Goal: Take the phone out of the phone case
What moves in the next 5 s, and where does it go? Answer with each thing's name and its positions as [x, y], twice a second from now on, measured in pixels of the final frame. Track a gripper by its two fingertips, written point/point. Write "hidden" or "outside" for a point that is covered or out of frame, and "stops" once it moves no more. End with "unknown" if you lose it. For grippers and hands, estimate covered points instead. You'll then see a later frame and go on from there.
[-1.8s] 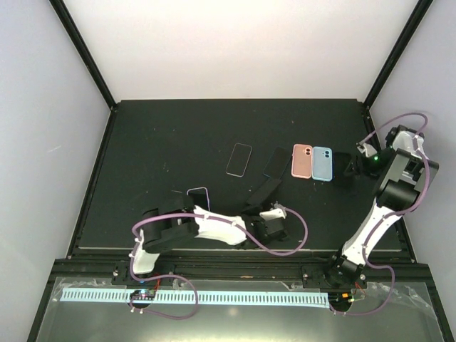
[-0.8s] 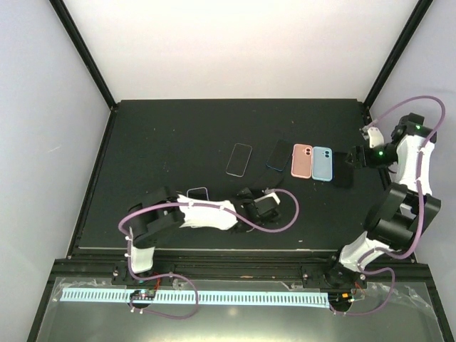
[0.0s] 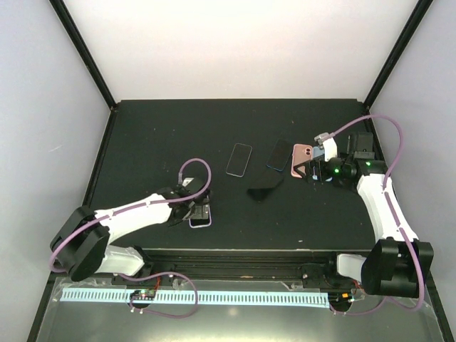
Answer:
lavender phone case: [199, 207] [199, 207] [199, 207] [201, 208] [214, 200] [233, 181] [233, 178] [232, 177] [232, 177] [235, 176] [241, 181]
black phone: [199, 207] [199, 207] [199, 207] [201, 208] [214, 200] [233, 181] [233, 178] [232, 177] [232, 177] [235, 176] [241, 181]
robot's left gripper: [178, 207]/[203, 208] [186, 203]/[210, 201] [190, 199]/[214, 198] [191, 199]/[211, 200] [207, 192]/[226, 197] [223, 168]/[244, 171] [219, 168]/[239, 166] [217, 170]/[238, 166] [217, 170]/[238, 166] [210, 168]/[235, 161] [210, 166]/[227, 175]
robot's right gripper: [295, 168]/[313, 161] [295, 168]/[315, 160] [295, 170]/[314, 163] [295, 171]/[313, 164] [296, 172]/[315, 162] [280, 167]/[294, 153] [251, 185]/[260, 172] [242, 190]/[247, 183] [242, 188]/[244, 184] [244, 188]/[245, 186] [260, 184]/[261, 183]

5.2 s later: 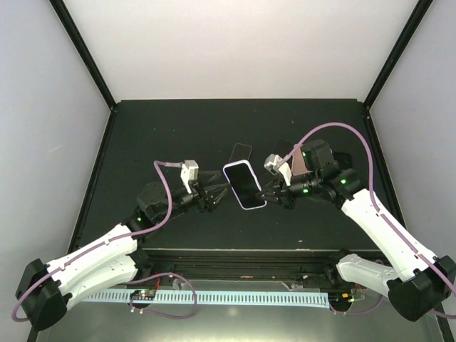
lavender phone case: [244, 185] [244, 192] [243, 194] [240, 197] [237, 201] [237, 204] [237, 208] [239, 207] [242, 206] [241, 203] [240, 198]
black phone: [244, 185] [244, 192] [243, 194] [240, 197] [237, 201] [237, 204] [237, 208] [239, 207] [242, 206] [241, 203] [240, 198]
robot's left gripper: [220, 173]/[231, 185] [236, 182]/[238, 189] [238, 185]/[239, 187] [237, 185]/[237, 187] [233, 192]/[233, 194] [232, 195]/[232, 197] [234, 197]/[234, 199] [237, 195]/[237, 197] [239, 195]/[239, 196] [240, 193]/[239, 194] [238, 188]/[238, 189]
robot's right gripper: [258, 195]/[258, 194] [257, 202]/[257, 200] [257, 204]/[257, 203] [258, 211]/[259, 199] [262, 222]/[261, 209] [258, 228]/[256, 217] [255, 229]/[254, 224] [257, 230]/[256, 225] [258, 229]/[257, 224] [258, 221]/[258, 218] [253, 218]/[254, 208]

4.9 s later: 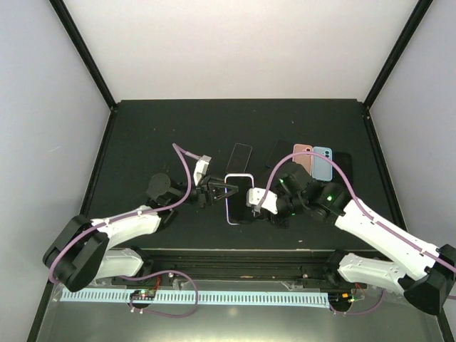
lavender phone case: [240, 199] [237, 194] [239, 192] [241, 190] [240, 185] [249, 184] [252, 197] [247, 199] [246, 198] stops
black phone: [240, 199] [237, 194] [239, 192] [241, 190] [240, 185] [248, 184] [251, 197] [246, 197] [244, 197] stops
robot's left gripper: [238, 189]/[238, 190] [235, 184]/[235, 185] [237, 178]/[237, 180] [240, 179]/[239, 181] [236, 166]/[241, 171] [228, 180]/[242, 185] [233, 196]/[248, 203] [230, 208]/[242, 216] [236, 211]/[248, 220] [238, 206]/[249, 213] [237, 205]/[247, 211]
robot's right gripper: [254, 218]/[254, 209] [252, 211]/[254, 200] [249, 204]/[254, 192] [246, 205]/[246, 201] [247, 199]/[248, 199] [255, 197]/[256, 197] [256, 209]/[257, 210] [250, 209]/[251, 209] stops

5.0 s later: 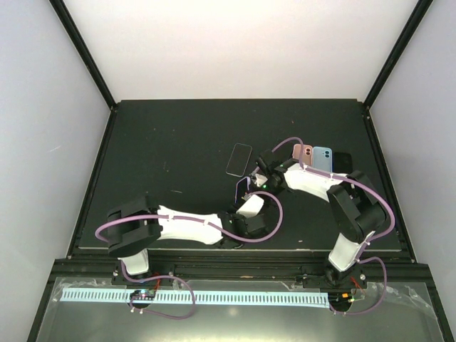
lavender phone case: [244, 197] [239, 195] [241, 184] [265, 157] [295, 144] [297, 143] [299, 141] [307, 165] [310, 198] [311, 206] [311, 206]
black phone: [242, 197] [236, 195] [227, 192] [211, 183] [210, 170] [214, 166] [213, 169] stops
robot's left gripper: [237, 205]/[246, 211] [234, 205]/[235, 206] [215, 199]/[216, 199] [203, 195]/[204, 196] [210, 179]/[211, 179] [213, 178]/[216, 182] [209, 175]/[222, 183] [208, 183]/[222, 190] [209, 185]/[224, 192] [206, 187]/[220, 195] [196, 169]/[214, 176]
robot's right gripper: [247, 208]/[248, 209] [241, 204]/[242, 205] [246, 194]/[247, 194] [278, 164]/[279, 164] [298, 157]/[299, 157] [299, 157]/[300, 157] [303, 156]/[304, 155] [319, 191]/[320, 191] [320, 213]/[321, 213] [323, 207]/[332, 205] [335, 171]/[351, 163]

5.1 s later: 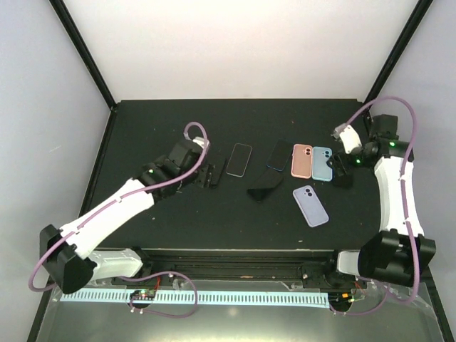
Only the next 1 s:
robot's left gripper: [192, 162]/[212, 169] [164, 138]/[193, 147] [154, 151]/[184, 158]
robot's right gripper: [328, 164]/[344, 154] [310, 135]/[338, 124] [311, 138]/[338, 134]

